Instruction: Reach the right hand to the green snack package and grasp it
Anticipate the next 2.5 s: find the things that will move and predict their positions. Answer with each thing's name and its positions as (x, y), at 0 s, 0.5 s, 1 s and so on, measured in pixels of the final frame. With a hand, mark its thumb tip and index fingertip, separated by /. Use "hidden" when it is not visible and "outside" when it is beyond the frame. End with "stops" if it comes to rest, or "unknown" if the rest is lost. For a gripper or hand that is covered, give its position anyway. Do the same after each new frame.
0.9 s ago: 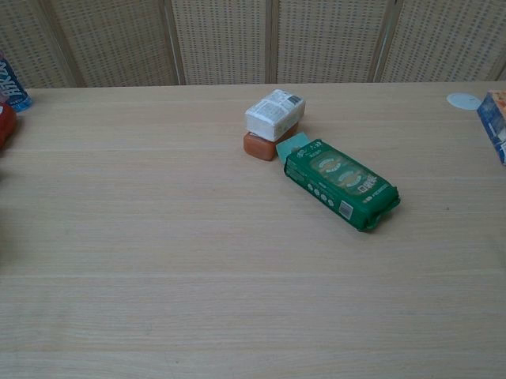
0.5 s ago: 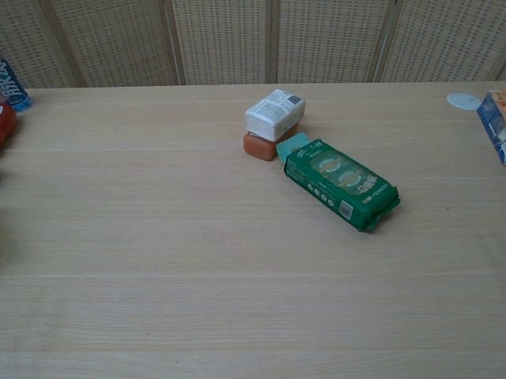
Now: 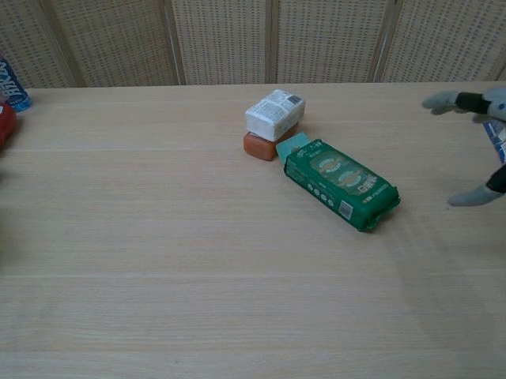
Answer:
right robot hand: (449, 201)/(423, 104) (346, 216)/(330, 142) (332, 205)/(326, 140) (327, 205)/(327, 145) (329, 201)/(334, 146) (330, 194)/(337, 141)

